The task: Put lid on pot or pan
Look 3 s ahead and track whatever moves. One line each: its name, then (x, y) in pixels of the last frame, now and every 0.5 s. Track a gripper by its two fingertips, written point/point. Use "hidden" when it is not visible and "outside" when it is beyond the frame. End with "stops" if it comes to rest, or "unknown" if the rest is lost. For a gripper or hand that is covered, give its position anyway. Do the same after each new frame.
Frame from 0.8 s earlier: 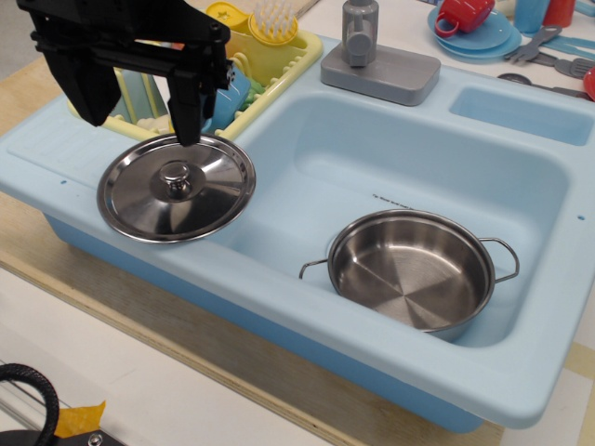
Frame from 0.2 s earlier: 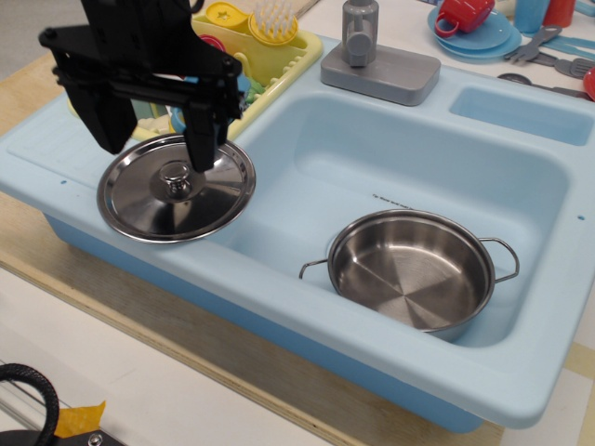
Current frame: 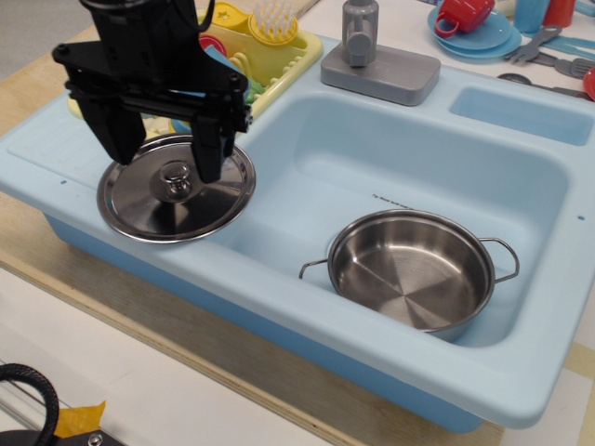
round steel lid: (177, 188) (177, 188) (177, 188) (177, 190) (250, 194) (341, 198) (403, 219)
black robot gripper: (125, 164)/(210, 182) (133, 172)/(211, 190) (144, 181)/(206, 195) (157, 190)/(192, 198) (232, 197)/(263, 203) (322, 202)/(354, 207) (383, 224)/(416, 229)

